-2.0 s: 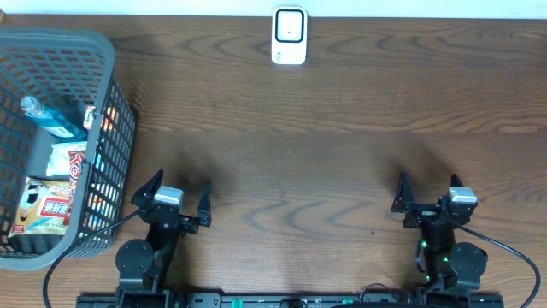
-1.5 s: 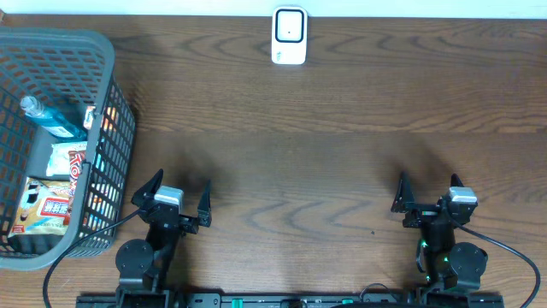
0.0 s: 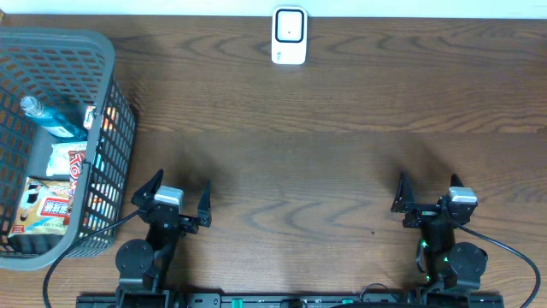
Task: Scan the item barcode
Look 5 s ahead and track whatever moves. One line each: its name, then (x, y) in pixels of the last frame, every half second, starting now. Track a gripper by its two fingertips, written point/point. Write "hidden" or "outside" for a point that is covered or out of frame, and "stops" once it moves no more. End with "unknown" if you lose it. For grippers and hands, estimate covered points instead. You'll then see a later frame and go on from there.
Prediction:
blue mouthwash bottle: (54, 121) (54, 121) (54, 121) (54, 121) (54, 121) hidden hidden (54, 121) (54, 120) (43, 111) (40, 78)
robot's left gripper: (164, 171)/(208, 181) (164, 171)/(208, 181) (166, 171)/(209, 181) (187, 171)/(222, 184) (183, 155)/(222, 176) (110, 86)/(171, 88) (4, 88)/(65, 57) outside/(25, 82) (38, 131)/(56, 105) (27, 118)/(36, 105) outside

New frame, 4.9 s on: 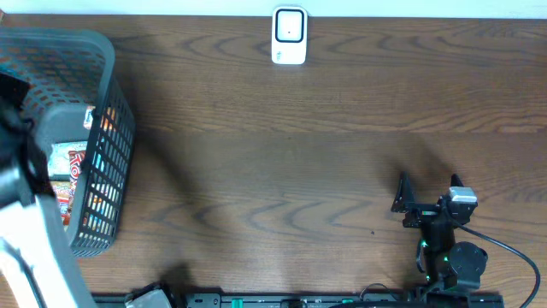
blue mouthwash bottle: (2, 74) (194, 96) (278, 125) hidden (290, 129) stops
robot's left gripper: outside (192, 92)/(205, 86) (272, 121)/(286, 119) (283, 123)/(298, 121) (277, 128)/(317, 125) (205, 97)/(264, 97) (3, 156)/(71, 112) outside/(24, 110) outside/(5, 58) (3, 162)/(32, 121) (31, 173)/(64, 139)

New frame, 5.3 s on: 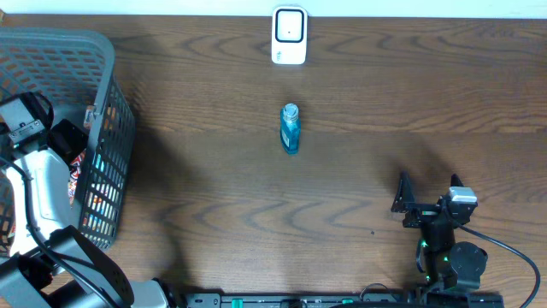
red candy bar: (75, 185) hidden hidden (67, 131) (220, 125) (239, 150) (242, 156) stops
robot's left gripper: (36, 172)/(70, 140) (71, 185)/(99, 165) (59, 146)/(61, 145) (43, 61)/(45, 60) (238, 113)/(240, 113) (239, 145)/(248, 141) (173, 80)/(220, 65) outside/(45, 69) (13, 216)/(28, 168) (47, 235)/(62, 194) (67, 227)/(73, 208)

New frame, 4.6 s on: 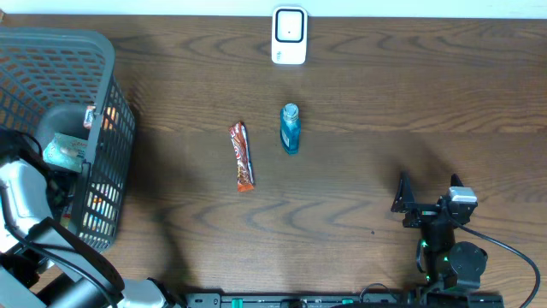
yellow snack bag: (53, 207) (53, 207) (53, 207) (42, 175) (27, 105) (116, 62) (269, 97) (331, 137) (328, 160) (326, 163) (326, 163)
robot's left gripper: (50, 235)/(64, 194) (67, 219)/(68, 215) (66, 218)/(67, 215) (66, 191)/(67, 187) outside (139, 52)/(141, 53) (303, 94)/(305, 95) (329, 153)/(333, 155) (310, 167)/(319, 170) (314, 147)/(342, 159) (242, 113)/(284, 123)

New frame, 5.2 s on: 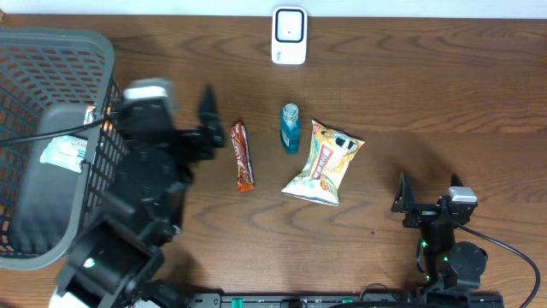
red candy bar: (242, 156) (242, 156) (242, 156) (242, 156) (242, 156) (242, 156) (242, 156) (242, 156) (242, 156) (244, 156) (254, 156)
pale teal wipes packet: (67, 152) (67, 152) (67, 152) (67, 152) (67, 152) (74, 152) (62, 136) (73, 105) (205, 137) (221, 155) (227, 160)
robot's left gripper: (149, 91)/(200, 84) outside/(17, 108) (36, 177)/(51, 138) (52, 176)/(66, 139) (51, 169)/(65, 134) (66, 154)/(73, 143) (33, 128)/(39, 115) (58, 92)/(66, 79) (196, 122)/(209, 115) (204, 148)/(216, 143) (221, 147)/(233, 143)

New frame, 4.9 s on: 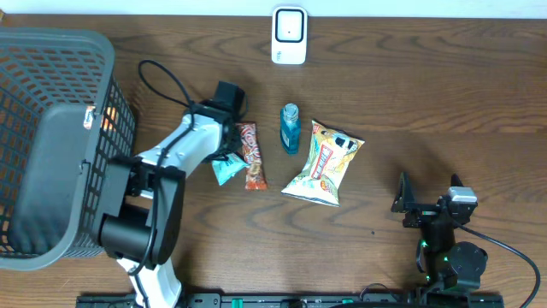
red candy bar: (251, 156) (265, 158) (273, 160) stops
pale teal wipes packet: (225, 159) (238, 162) (245, 163) stops
small orange packet: (100, 118) (100, 118) (100, 118) hidden (100, 118) (100, 118) (106, 115) (108, 115) hidden hidden (56, 96)
robot's left gripper: (213, 149)/(225, 145) (224, 148)/(252, 144) (172, 93)/(220, 81) outside/(32, 78) (15, 130)/(48, 97) (51, 124)/(87, 105) (85, 110)/(102, 105) (94, 110)/(98, 109) (91, 118)/(113, 111) (100, 116)/(102, 115) (16, 87)/(18, 86)

